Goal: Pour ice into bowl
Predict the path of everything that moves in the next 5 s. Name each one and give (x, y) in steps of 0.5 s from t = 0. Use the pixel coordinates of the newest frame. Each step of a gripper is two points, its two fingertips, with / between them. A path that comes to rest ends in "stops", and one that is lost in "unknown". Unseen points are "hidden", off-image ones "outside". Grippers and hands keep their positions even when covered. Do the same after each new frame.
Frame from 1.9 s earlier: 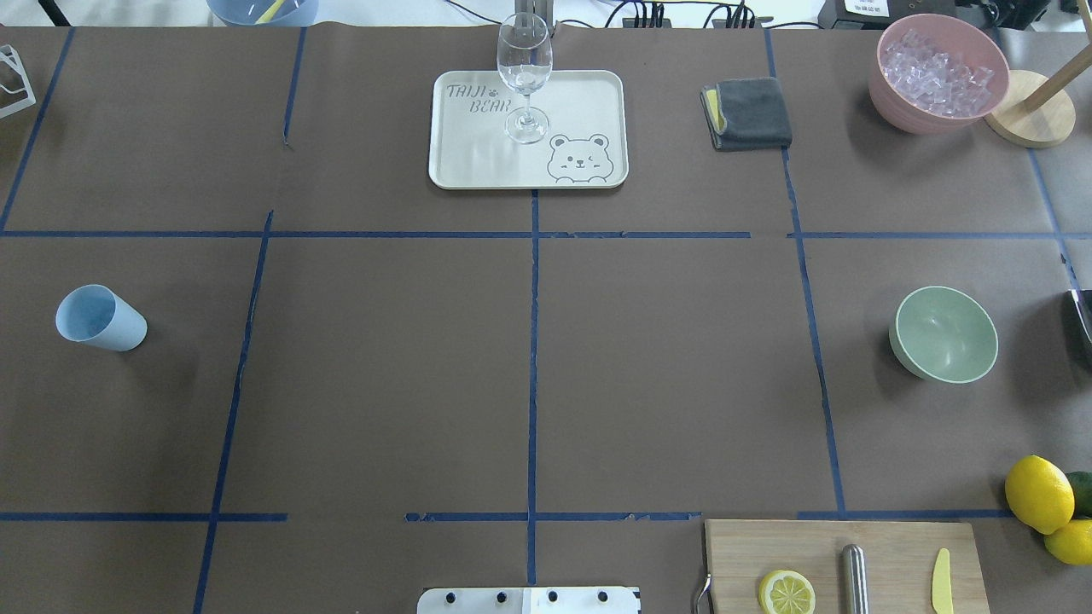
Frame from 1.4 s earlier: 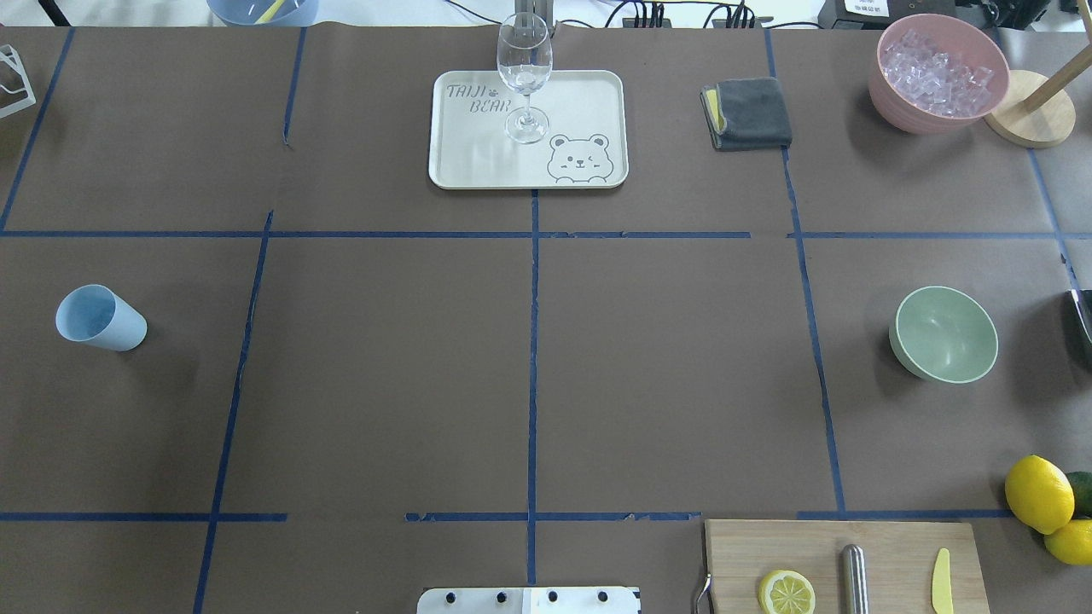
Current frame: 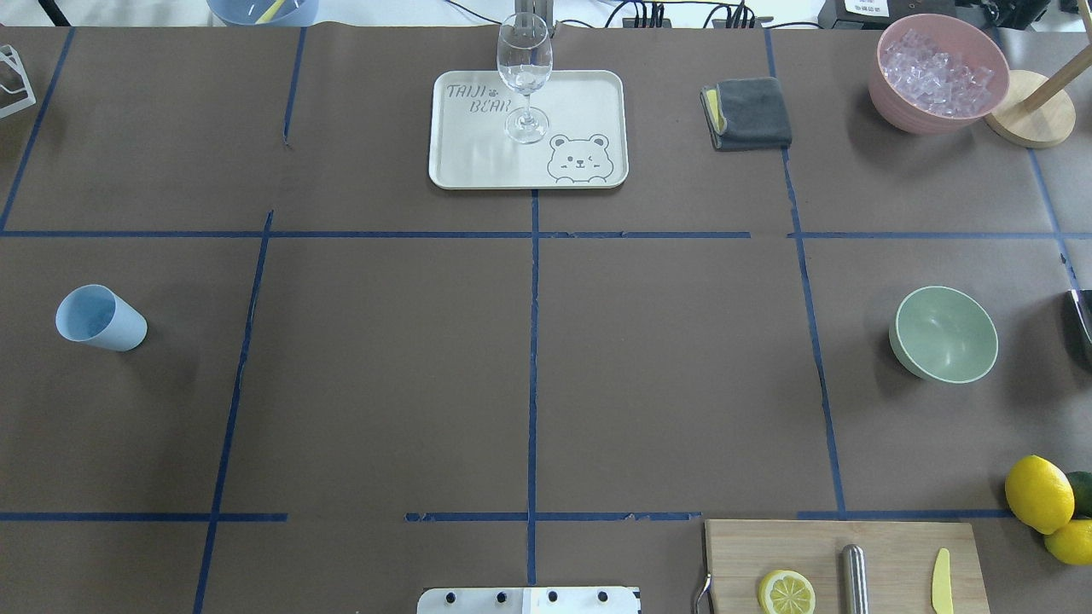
green bowl: (944, 334) (944, 334) (944, 334) (944, 334) (944, 334) (944, 337) (912, 328) (845, 306) (748, 284) (603, 285) (487, 301)
robot's right gripper: outside outside (1038, 277)/outside (966, 315)/(1031, 310) (963, 334)/(1016, 328) (966, 337)/(1003, 332) (974, 334)/(978, 333) (917, 308)/(921, 308) (792, 283)/(795, 283) (645, 296)/(648, 297) (534, 307)/(538, 308)

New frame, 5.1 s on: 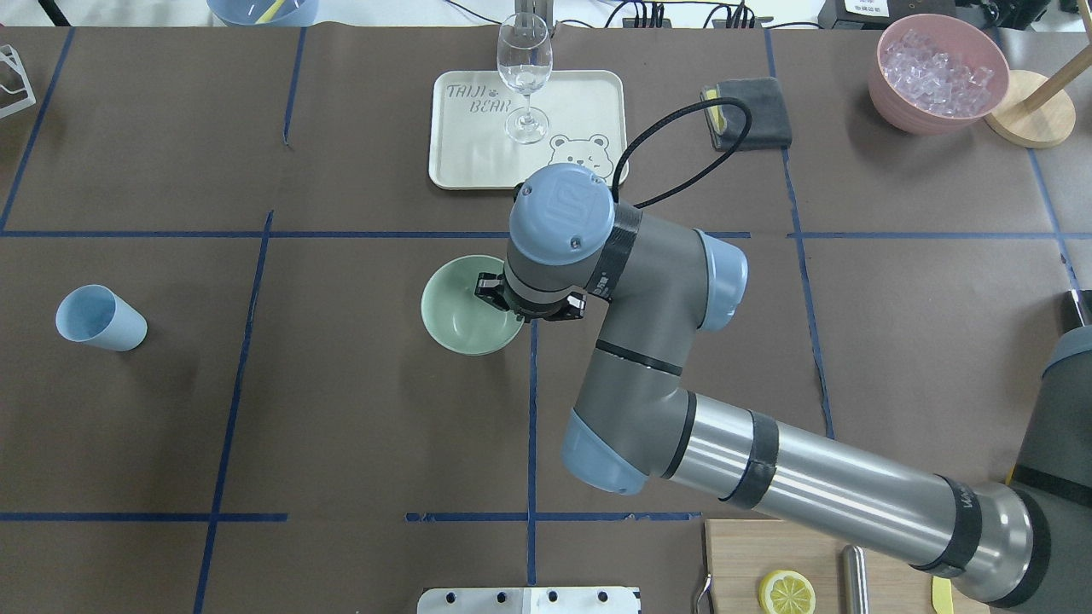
robot's right gripper: (525, 312)/(528, 313) (512, 328)/(516, 329) (511, 318)/(526, 321) (519, 252)/(581, 264) (639, 191)/(704, 194) (799, 158)/(862, 145) (987, 161)/(1045, 136) (1082, 184)/outside outside outside outside

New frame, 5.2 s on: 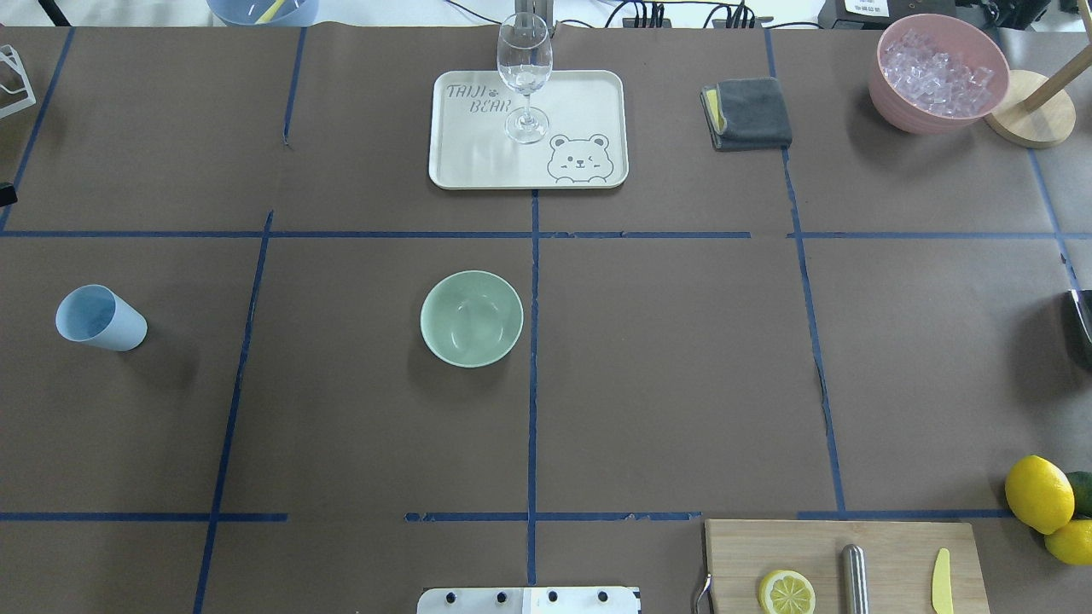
light blue cup: (101, 319) (101, 319) (101, 319) (101, 319) (101, 319) (101, 319) (101, 319) (101, 317) (102, 315) (102, 312) (105, 296)
robot's left gripper: outside/(12, 191) outside/(65, 247) (19, 275)/(86, 283) (29, 292)/(97, 300) (47, 313)/(112, 320) (65, 319)/(129, 326) (75, 320)/(139, 326) (100, 321)/(162, 328) (92, 317)/(154, 322) (95, 310)/(147, 313) (100, 293)/(147, 301)

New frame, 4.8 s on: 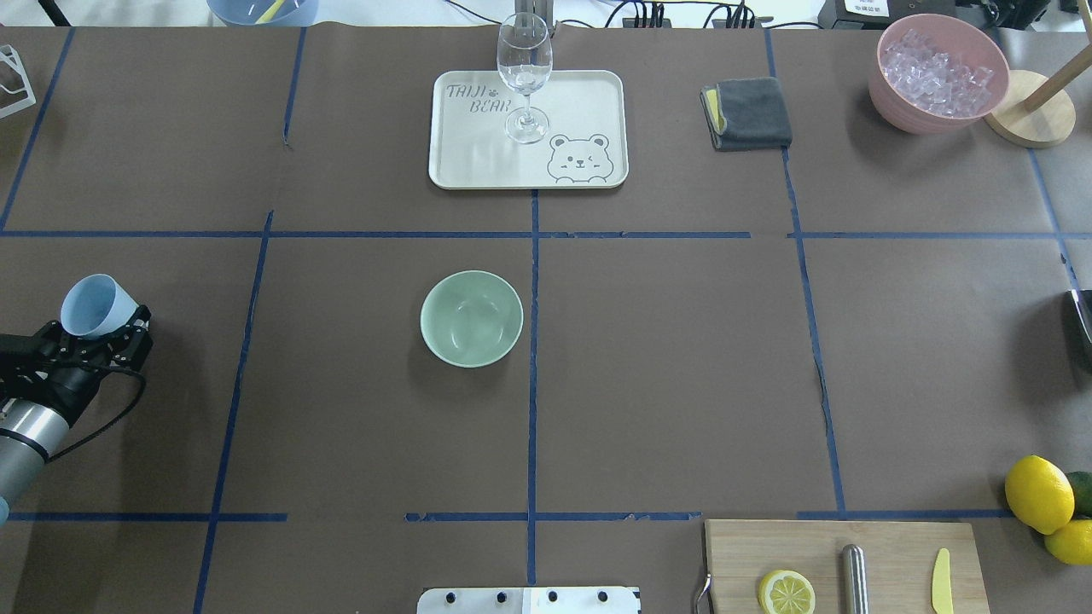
light blue cup: (102, 310) (119, 271) (187, 236) (267, 245) (346, 255) (408, 260) (418, 254) (419, 247) stops
small pile of ice cubes: hidden (124, 279) (190, 241) (267, 250) (345, 258) (404, 264) (415, 263) hidden hidden (474, 329) (474, 329)
robot's left gripper: (102, 304)/(146, 309) (107, 257)/(157, 275) (188, 215)/(235, 243) (278, 199)/(317, 233) (359, 207)/(386, 247) (396, 230)/(415, 270) (414, 215)/(418, 254) (425, 210)/(414, 243) (430, 213)/(408, 239) (429, 215)/(403, 239) (428, 206)/(405, 232)

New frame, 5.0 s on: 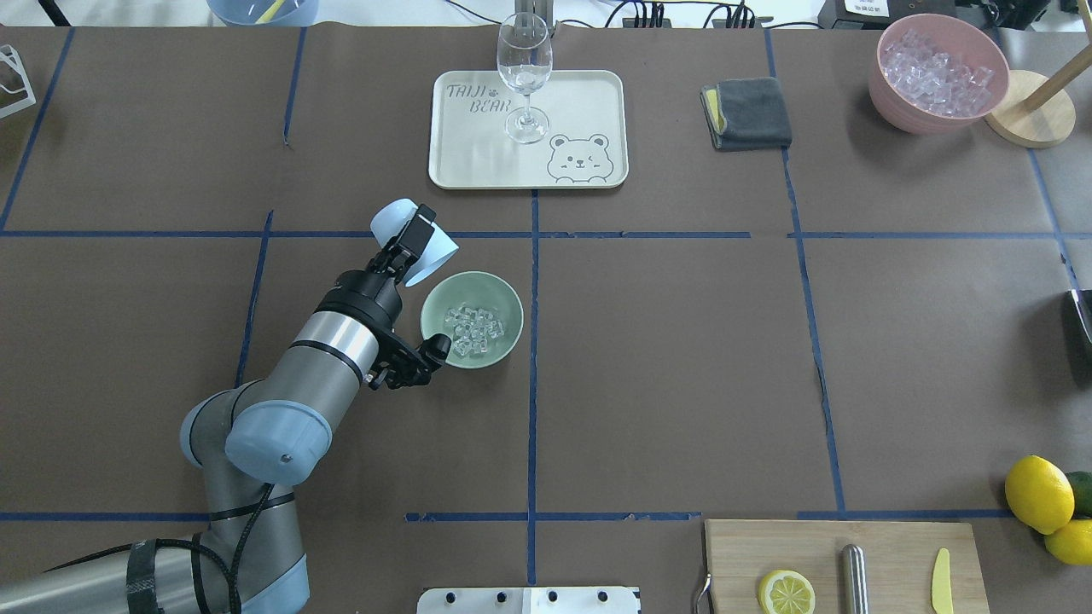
light blue cup: (416, 241) (407, 220) (361, 205) (277, 210) (153, 229) (78, 255) (53, 259) (53, 264) (68, 281) (81, 300) (85, 310)
robot's left gripper: (428, 208)/(404, 233) (413, 175)/(408, 214) (351, 170)/(375, 214) (273, 193)/(315, 226) (152, 216)/(199, 240) (83, 252)/(127, 265) (46, 252)/(93, 260) (52, 258)/(99, 263) (71, 280)/(116, 283) (82, 297)/(126, 299) (84, 307)/(128, 310)

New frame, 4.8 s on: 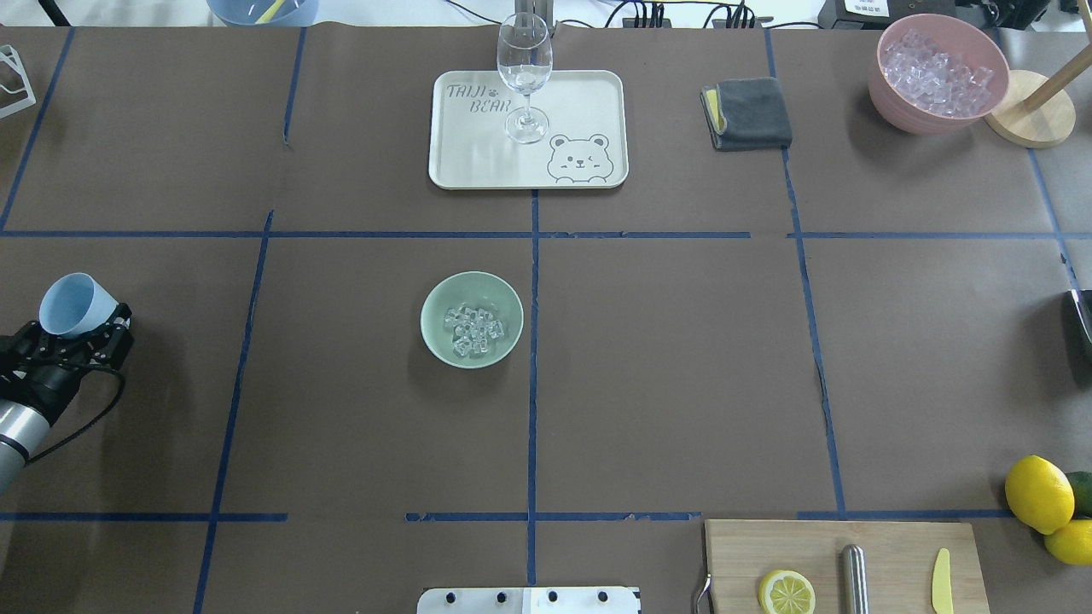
robot's left gripper: (82, 305)/(127, 308) (87, 309)/(134, 313) (80, 310)/(141, 315) (67, 297)/(127, 303) (30, 250)/(95, 263) outside/(70, 215) outside outside outside outside outside
robot's right gripper: outside outside outside outside outside outside outside outside outside (1052, 221)/outside (836, 225)/(899, 221)

